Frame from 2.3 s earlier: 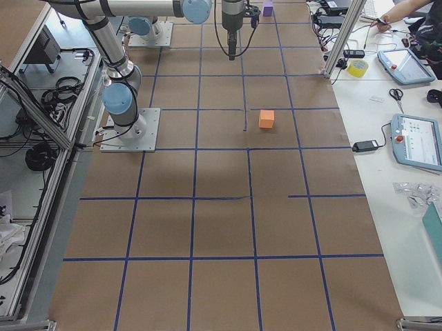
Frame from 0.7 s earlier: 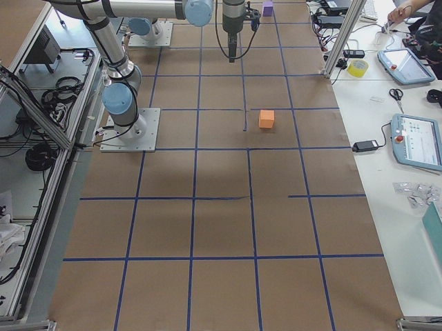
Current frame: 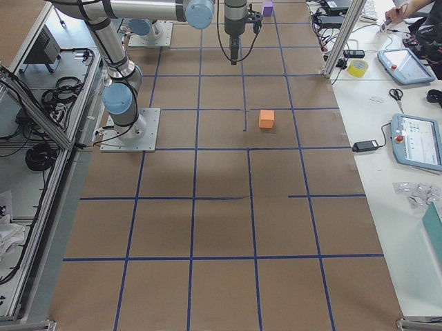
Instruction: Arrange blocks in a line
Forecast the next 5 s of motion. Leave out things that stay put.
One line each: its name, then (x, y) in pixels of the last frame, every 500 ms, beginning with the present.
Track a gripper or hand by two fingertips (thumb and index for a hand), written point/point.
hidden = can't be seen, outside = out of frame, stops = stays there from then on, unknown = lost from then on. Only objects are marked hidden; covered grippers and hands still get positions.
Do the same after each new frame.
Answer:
orange cube: (267, 119) (267, 119) (267, 119) (267, 119) (267, 119) (267, 119) (267, 118) (268, 103) (269, 88) (270, 72) (268, 70)
human hand: (389, 20)/(385, 21) (391, 19)/(388, 20) (392, 19)/(389, 20) (392, 19)/(388, 20) (392, 19)/(388, 20) (388, 21)/(385, 23) (384, 24)/(381, 26) (382, 23)/(379, 25) (380, 22)/(377, 24) (379, 21)/(376, 22) (377, 21)/(373, 23)
robot's right gripper: (234, 51)/(234, 65) (244, 64)/(244, 78) (258, 80)/(258, 95) (266, 95)/(267, 110) (268, 105)/(268, 119) (265, 110)/(266, 123) (266, 114)/(266, 124) (272, 108)/(272, 116) (272, 88)/(273, 96) (269, 70)/(271, 77) (266, 63)/(266, 70)

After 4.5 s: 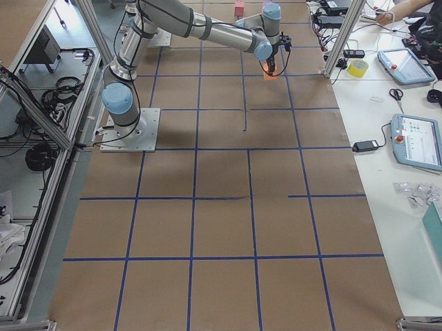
robot's left gripper: outside outside outside outside outside outside (249, 15)/(253, 23) (259, 37)/(262, 46) (263, 51)/(266, 59) (265, 60)/(268, 68) (267, 63)/(269, 71)
robot's right gripper: (269, 69)/(270, 76) (265, 63)/(266, 70) (264, 62)/(264, 71) (263, 54)/(263, 65) (264, 52)/(266, 63) (252, 53)/(253, 66) (248, 50)/(247, 63) (240, 43)/(239, 56) (235, 40)/(236, 53) stops

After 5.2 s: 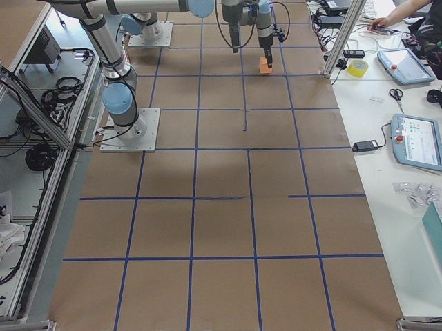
orange cube: (265, 66) (264, 36) (263, 7) hidden hidden hidden hidden (253, 7) stops
robot's left gripper: (269, 62)/(271, 67) (273, 34)/(275, 39) (267, 3)/(269, 6) outside outside outside/(259, 2) (259, 3)/(259, 7) (258, 8)/(259, 11) (258, 10)/(259, 13) stops

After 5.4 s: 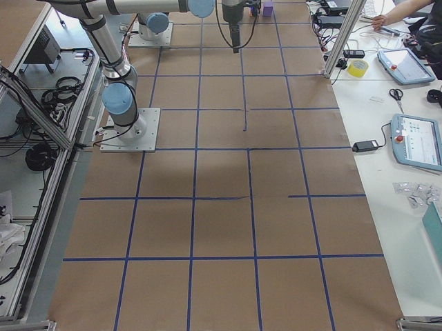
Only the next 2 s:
robot's left gripper: (258, 9)/(259, 15) (258, 3)/(260, 10) outside outside outside

